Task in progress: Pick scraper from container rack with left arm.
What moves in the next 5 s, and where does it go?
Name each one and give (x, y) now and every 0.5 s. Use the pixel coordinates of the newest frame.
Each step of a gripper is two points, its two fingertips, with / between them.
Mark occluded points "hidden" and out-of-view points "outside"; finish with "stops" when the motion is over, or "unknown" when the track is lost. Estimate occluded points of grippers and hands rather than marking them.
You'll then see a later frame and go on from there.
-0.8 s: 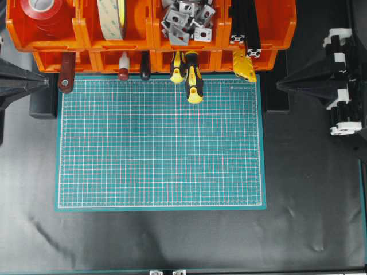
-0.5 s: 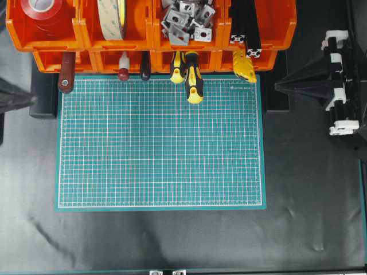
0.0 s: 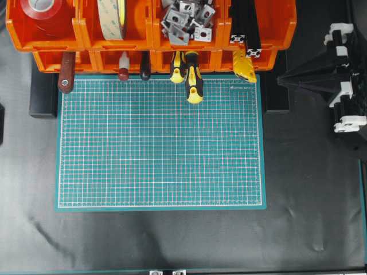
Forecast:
scraper with wooden handle: (69, 46) (69, 46) (69, 46) (69, 46) (69, 46) (69, 46) (70, 46) (71, 46) (72, 47) (70, 51) (68, 65)
robot's left gripper: outside (23, 125)/(22, 130) (24, 80)/(26, 85) (33, 107)/(35, 111) (61, 115)/(64, 123) (65, 83)/(78, 123) (69, 79)/(77, 117) (71, 74)/(79, 111) (77, 81)/(79, 95) (73, 82)/(76, 94) (50, 96)/(55, 110)
robot's right gripper: (289, 72)/(288, 65) (288, 72)/(287, 65) (287, 73)/(287, 66) (286, 74)/(286, 67) (286, 78)/(285, 71) (288, 78)/(287, 71) (294, 78)/(293, 71) (298, 76)/(297, 69) stops

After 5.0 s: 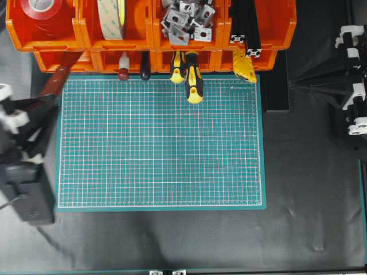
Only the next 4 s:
scraper with wooden handle: (68, 62) (73, 117) (111, 136) (169, 132) (176, 139) (168, 140) (165, 143) stops
robot's left gripper: (52, 97)/(57, 110) (30, 130)/(35, 145) (100, 169)/(100, 183) (176, 149)/(171, 160) (177, 153)/(172, 163) (169, 151)/(163, 160) (175, 139)/(158, 171) (154, 136)/(143, 173) (101, 113)/(102, 162)
robot's right gripper: (301, 77)/(300, 70) (301, 77)/(300, 70) (301, 77)/(300, 70) (307, 75)/(306, 67) stops

